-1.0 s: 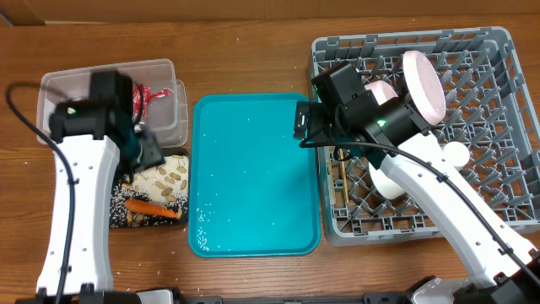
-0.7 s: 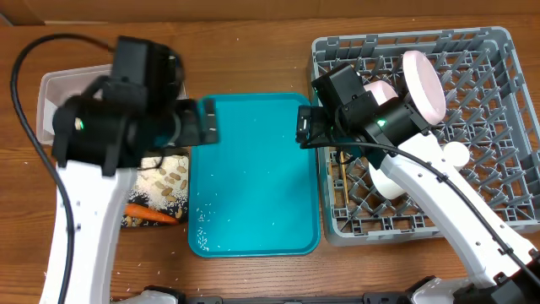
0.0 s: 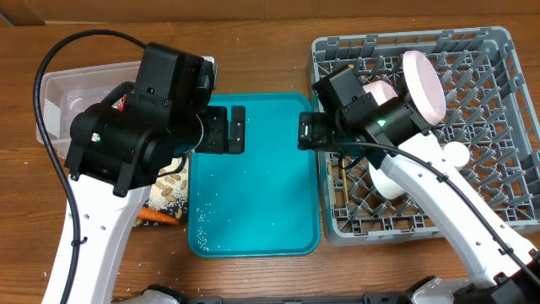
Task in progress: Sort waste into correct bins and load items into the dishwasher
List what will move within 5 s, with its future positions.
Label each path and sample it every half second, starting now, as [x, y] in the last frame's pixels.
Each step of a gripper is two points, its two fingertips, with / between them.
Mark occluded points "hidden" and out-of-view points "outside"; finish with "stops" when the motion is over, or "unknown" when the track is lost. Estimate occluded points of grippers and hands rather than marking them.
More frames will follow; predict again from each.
robot's left gripper: [190, 124]/[242, 126] [190, 124]/[242, 126] [190, 124]/[242, 126] [190, 124]/[242, 126] [190, 124]/[242, 126] [190, 124]/[242, 126] [181, 75]/[237, 85] [161, 136]/[213, 151] [172, 172]/[218, 187] [180, 175]/[224, 190] [180, 175]/[223, 190]
robot's right gripper: [308, 139]/[353, 138] [363, 78]/[421, 75] [379, 165]/[425, 160] [370, 178]/[412, 170] stops

